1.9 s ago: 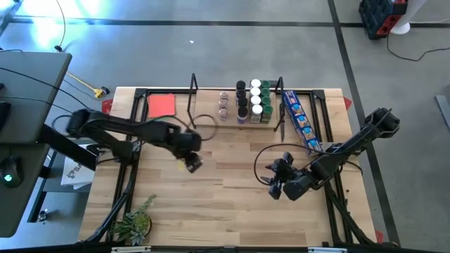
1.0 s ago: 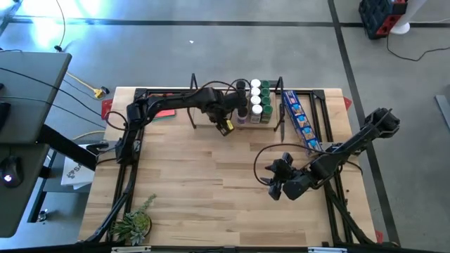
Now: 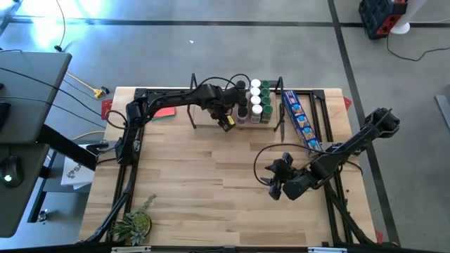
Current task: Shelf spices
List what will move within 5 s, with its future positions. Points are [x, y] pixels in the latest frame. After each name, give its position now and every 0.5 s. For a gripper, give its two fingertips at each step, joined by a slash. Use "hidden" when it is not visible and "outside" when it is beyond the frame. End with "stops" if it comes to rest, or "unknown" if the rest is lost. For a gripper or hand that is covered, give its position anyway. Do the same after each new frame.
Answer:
robot's left gripper: [219, 116]/[224, 122] [220, 116]/[225, 122] [220, 116]/[226, 123] [216, 112]/[223, 120] [209, 95]/[214, 99] [213, 99]/[215, 100] [216, 101]/[217, 102] [216, 100]/[217, 101] [212, 99]/[212, 100] [179, 130]/[179, 131] [163, 125]/[163, 125]
robot's right gripper: [261, 178]/[265, 168] [261, 178]/[265, 169] [261, 178]/[265, 169] [261, 179]/[265, 170] [262, 180]/[265, 170] [262, 180]/[265, 170] [262, 180]/[265, 170] [262, 180]/[265, 170] [281, 170]/[284, 159] [291, 162]/[290, 154] [296, 151]/[296, 151]

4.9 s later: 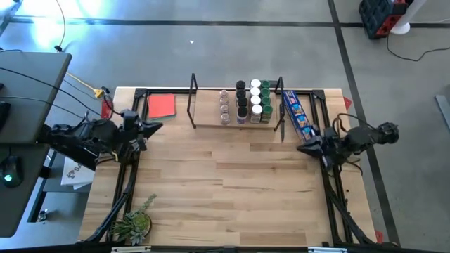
robot's left gripper: [164, 124]/[164, 124] [169, 132]/[169, 132] [176, 144]/[176, 144] [178, 142]/[178, 142] [181, 145]/[181, 145] [176, 147]/[176, 147] [175, 146]/[175, 146] [177, 149]/[177, 149] stops
robot's right gripper: [297, 148]/[296, 148] [287, 161]/[287, 161] [289, 164]/[289, 164] [289, 166]/[289, 166] [287, 161]/[287, 161] [286, 158]/[286, 158] [285, 159]/[285, 159] [285, 159]/[285, 159] [285, 158]/[285, 158] [283, 143]/[283, 143] [283, 143]/[283, 143]

